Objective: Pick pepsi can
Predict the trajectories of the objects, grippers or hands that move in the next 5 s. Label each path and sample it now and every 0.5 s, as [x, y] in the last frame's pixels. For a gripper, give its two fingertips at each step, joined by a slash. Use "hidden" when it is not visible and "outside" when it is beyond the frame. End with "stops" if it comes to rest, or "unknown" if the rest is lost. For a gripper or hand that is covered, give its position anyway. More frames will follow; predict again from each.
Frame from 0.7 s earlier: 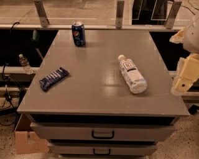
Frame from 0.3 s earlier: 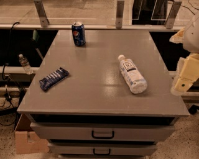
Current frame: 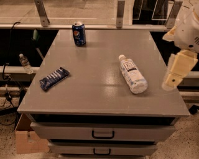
robot gripper: [166, 88]/[164, 38] [137, 72]/[140, 30] [120, 64]/[126, 29] [110, 60]/[116, 33] [101, 58]/[108, 34] [93, 56]/[101, 35] [88, 53]/[95, 35] [81, 49]/[88, 34] [75, 46]/[81, 32] [71, 42]/[77, 30] [72, 40]/[76, 31]

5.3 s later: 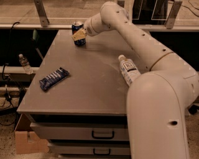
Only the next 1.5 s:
blue Pepsi can: [79, 34] [82, 29] [83, 23] [80, 22]
robot gripper: [73, 38]/[75, 32] [76, 34]/[77, 28] [76, 27]/[78, 22] [74, 27]/[76, 21]

